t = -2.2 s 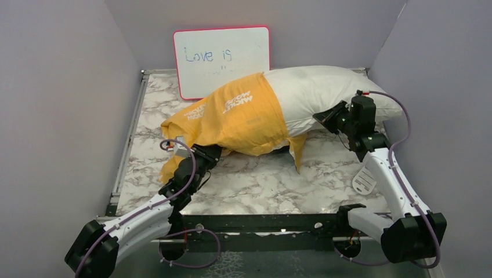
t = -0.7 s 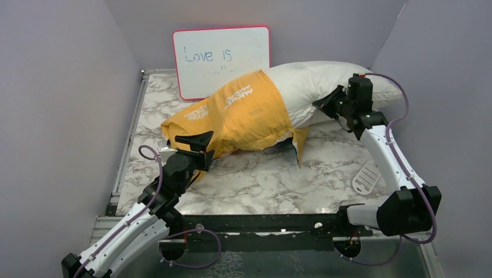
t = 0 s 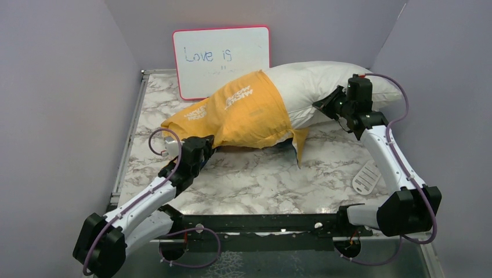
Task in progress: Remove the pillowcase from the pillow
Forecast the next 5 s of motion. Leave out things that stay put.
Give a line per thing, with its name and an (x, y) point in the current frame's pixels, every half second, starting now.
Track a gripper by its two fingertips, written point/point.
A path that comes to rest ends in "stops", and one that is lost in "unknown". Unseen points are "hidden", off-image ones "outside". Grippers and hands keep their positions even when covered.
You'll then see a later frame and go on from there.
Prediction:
white pillow: (302, 101) (300, 103) (298, 111) (295, 122) (294, 130) (295, 131) (295, 131) (296, 130) (298, 127) stops
yellow printed pillowcase: (234, 117) (230, 122) (229, 130) (228, 140) (228, 147) (228, 147) (228, 147) (229, 147) (223, 149) (215, 154) (215, 154)
robot's left gripper: (212, 136)/(212, 135) (189, 137)/(189, 137) (171, 143)/(184, 133) (184, 124)/(208, 118) (187, 99)/(205, 91) (206, 102)/(215, 100) (214, 112)/(218, 112) (215, 124)/(215, 124) (172, 125)/(172, 125) (172, 116)/(186, 111) (222, 159)/(237, 157)
robot's right gripper: (315, 105)/(315, 105) (321, 107)/(321, 107) (329, 120)/(329, 120) (326, 115)/(334, 120) (302, 88)/(314, 90) (297, 103)/(309, 105) (297, 106)/(310, 108) (301, 104)/(312, 109) (308, 102)/(317, 109) (305, 100)/(317, 108) (317, 120)/(331, 131)

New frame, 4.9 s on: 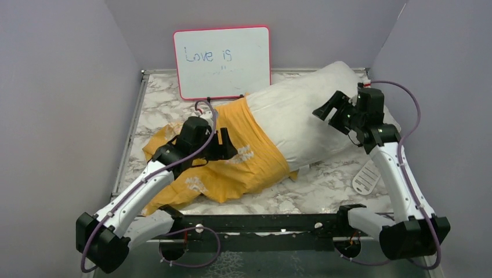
white pillow: (301, 124) (301, 124) (301, 124) (301, 124) (301, 124) (300, 121) (296, 115) (296, 115) (297, 112) (299, 109) (300, 108)
yellow printed pillowcase: (215, 154) (215, 154) (215, 154) (215, 154) (215, 153) (215, 149) (211, 140) (208, 140) stops
robot's left gripper: (221, 151)/(236, 150) (221, 191)/(237, 182) (222, 195)/(233, 181) (229, 190)/(236, 170) (234, 182)/(235, 179) (212, 164)/(212, 164) (187, 155)/(187, 155) (186, 149)/(186, 149) (186, 150)/(186, 150) (169, 147)/(169, 147) (150, 137)/(175, 128)
robot's right gripper: (314, 112)/(328, 122) (321, 132)/(333, 145) (319, 134)/(332, 148) (318, 132)/(330, 146) (316, 128)/(328, 142) (310, 123)/(324, 135) (314, 115)/(328, 126) (315, 127)/(329, 140) (307, 135)/(313, 143) (330, 110)/(330, 110) (332, 120)/(332, 120)

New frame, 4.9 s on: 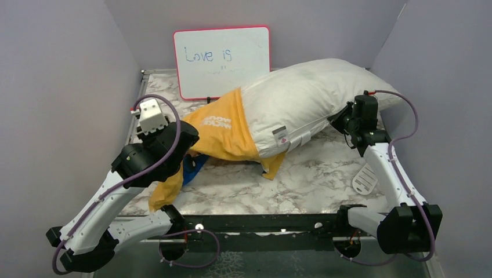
yellow printed pillowcase: (205, 140) (206, 152) (206, 150) (207, 148) (205, 147) (195, 149) (194, 152) (191, 151) (179, 145) (170, 143) (173, 155)
robot's left gripper: (157, 137)/(166, 133) (216, 141)/(240, 140) (232, 147)/(251, 156) (231, 172)/(238, 174) (218, 161)/(218, 161) (168, 131)/(168, 131) (193, 130)/(217, 130) (201, 145)/(212, 145) (138, 111)/(138, 111) (147, 102)/(152, 99) (200, 133)/(218, 134)

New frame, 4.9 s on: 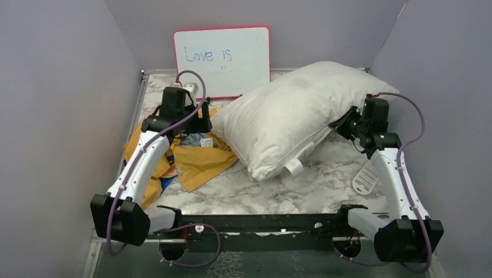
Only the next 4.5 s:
white pillow: (295, 116) (295, 116) (295, 116) (295, 115) (293, 118) (288, 122) (285, 124) (284, 127) (289, 134) (289, 131)
yellow printed pillowcase: (173, 157) (172, 149) (171, 149) (167, 143) (165, 142) (165, 143) (162, 145) stops
robot's left gripper: (192, 126)/(210, 126) (209, 153)/(227, 154) (206, 156)/(206, 156) (162, 118)/(162, 118) (124, 120)/(124, 120) (115, 111)/(127, 104) (137, 100)/(160, 89) (210, 127)/(230, 125) (230, 142)/(248, 145) (195, 111)/(220, 109)
robot's right gripper: (330, 125)/(331, 125) (330, 125)/(331, 125) (330, 123)/(331, 124) (333, 120)/(333, 121) (326, 126)/(326, 126) (309, 146)/(309, 146) (299, 119)/(311, 119) (284, 118)/(299, 120) (296, 121)/(314, 123) (310, 101)/(334, 101)

